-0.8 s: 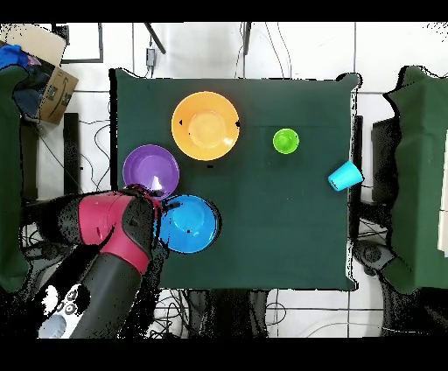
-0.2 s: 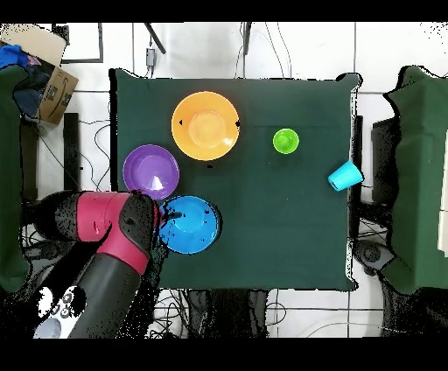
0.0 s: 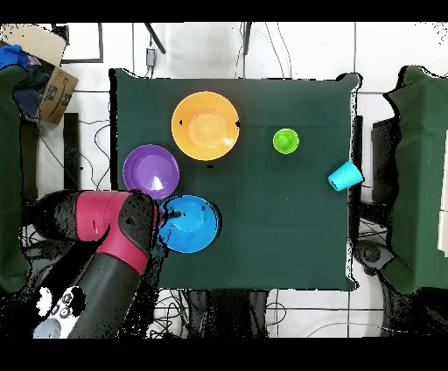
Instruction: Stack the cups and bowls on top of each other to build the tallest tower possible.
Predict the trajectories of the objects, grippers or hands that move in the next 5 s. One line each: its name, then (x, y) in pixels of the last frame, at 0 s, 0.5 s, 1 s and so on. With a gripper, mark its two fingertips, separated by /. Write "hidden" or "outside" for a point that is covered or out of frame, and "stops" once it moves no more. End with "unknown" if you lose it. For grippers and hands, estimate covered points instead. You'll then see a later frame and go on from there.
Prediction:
gripper: (169, 199)/(180, 208) (167, 185)/(179, 195) (162, 172)/(174, 182) (157, 152)/(170, 162) (163, 134)/(177, 145) (186, 113)/(201, 125) (190, 100)/(205, 113) (179, 92)/(194, 104) (161, 76)/(178, 88) (133, 65)/(152, 75) (135, 77)/(152, 86)

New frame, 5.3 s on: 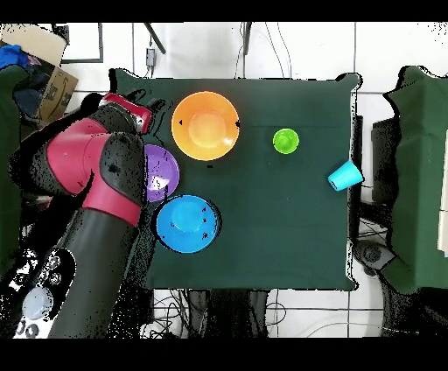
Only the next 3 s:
gripper: (145, 88)/(162, 96) (158, 106)/(173, 113) (164, 112)/(179, 119) (169, 115)/(183, 122) (163, 114)/(177, 121) (159, 120)/(173, 128) (150, 128)/(163, 137)

